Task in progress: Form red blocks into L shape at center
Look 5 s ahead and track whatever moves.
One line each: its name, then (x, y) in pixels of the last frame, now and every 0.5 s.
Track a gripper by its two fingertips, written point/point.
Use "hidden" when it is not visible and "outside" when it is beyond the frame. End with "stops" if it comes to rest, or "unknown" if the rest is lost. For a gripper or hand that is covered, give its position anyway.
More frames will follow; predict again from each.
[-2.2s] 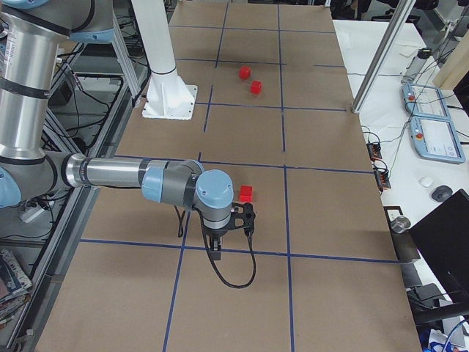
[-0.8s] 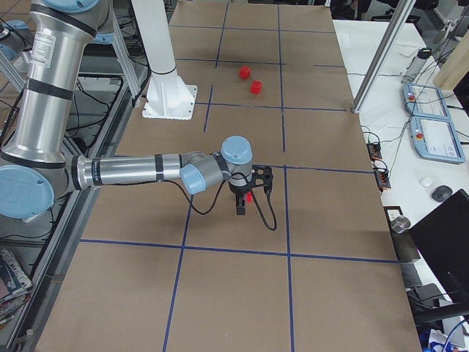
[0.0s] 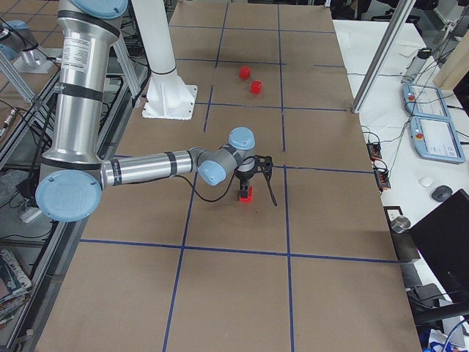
red block: (245, 194) (246, 194) (246, 194) (248, 186) (251, 174) (260, 134) (256, 121) (251, 110) (247, 101) stops
robot's right gripper: (246, 179)/(244, 198) (249, 180)/(248, 198) (246, 187)/(245, 204) (244, 189)/(243, 204) (248, 174)/(248, 184) (257, 133)/(258, 142) (255, 105)/(255, 112) (249, 100)/(248, 107) (246, 101)/(245, 108) stops

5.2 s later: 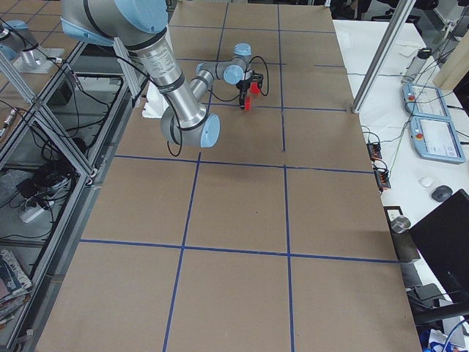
robot's left gripper: outside/(251, 0) outside outside/(252, 1) outside/(257, 1) (268, 4)/(262, 8) (269, 23)/(262, 26) (266, 45)/(259, 48) (257, 68)/(251, 74) (254, 78)/(250, 85) (255, 81)/(251, 89) (256, 85)/(252, 93)
robot's right gripper: (244, 102)/(242, 109) (248, 93)/(246, 104) (266, 89)/(264, 101) (282, 108)/(284, 121) (285, 149)/(293, 166) (252, 203)/(262, 225) (215, 230)/(220, 257) (212, 230)/(216, 257) stops

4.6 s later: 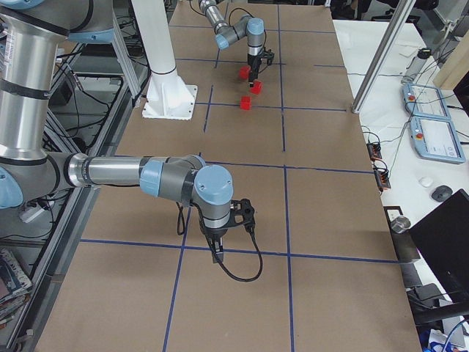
red block: (256, 87) (256, 87) (256, 87) (256, 88) (258, 89) (259, 94) (260, 99) (257, 101) stops
robot's left gripper: (255, 81)/(251, 89) (256, 85)/(253, 93) (257, 87)/(254, 95) (256, 89)/(254, 94) (258, 90)/(257, 96) (262, 96)/(261, 102) (259, 100)/(258, 106) (257, 102)/(256, 108) stops

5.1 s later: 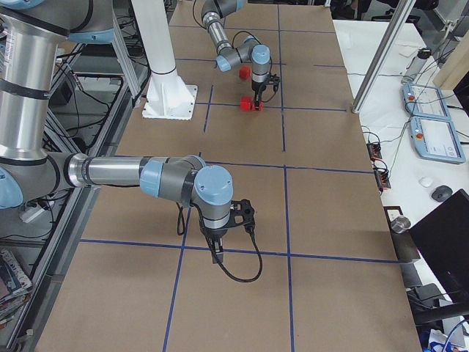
robot's left gripper: (258, 105)/(257, 111) (257, 105)/(256, 111) (257, 104)/(256, 111) (257, 104)/(256, 111) (257, 104)/(256, 110) (257, 104)/(256, 110) (257, 104)/(256, 110) (257, 104)/(256, 110) (256, 104)/(256, 110) (257, 103)/(256, 111) (257, 95)/(255, 106)

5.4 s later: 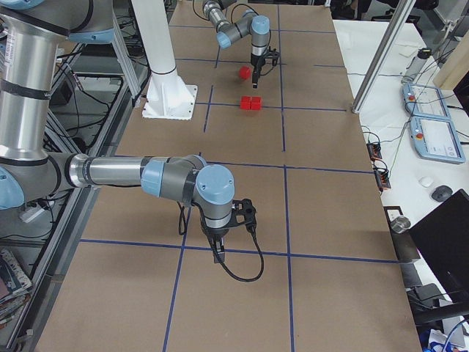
robot's left gripper: (257, 79)/(254, 88) (253, 62)/(248, 70) (248, 63)/(243, 71) (244, 69)/(239, 78) (245, 68)/(241, 76) (247, 67)/(242, 76) (247, 69)/(242, 78) (247, 72)/(242, 80) (246, 75)/(243, 80) (250, 74)/(248, 79) (250, 73)/(253, 78)

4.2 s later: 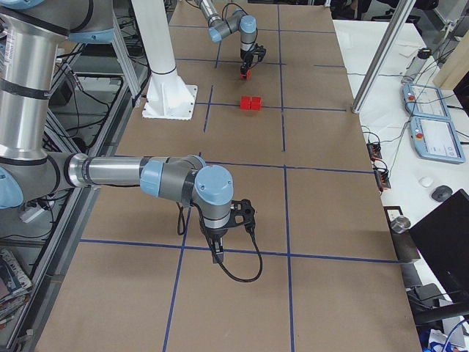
red block: (245, 73) (249, 75) (252, 77) (255, 81) (256, 88) (256, 94) stops
robot's left gripper: (247, 75)/(244, 80) (251, 73)/(250, 78) (249, 75)/(255, 79) (252, 83)/(261, 85) (256, 92)/(265, 92) (251, 97)/(260, 98) stops

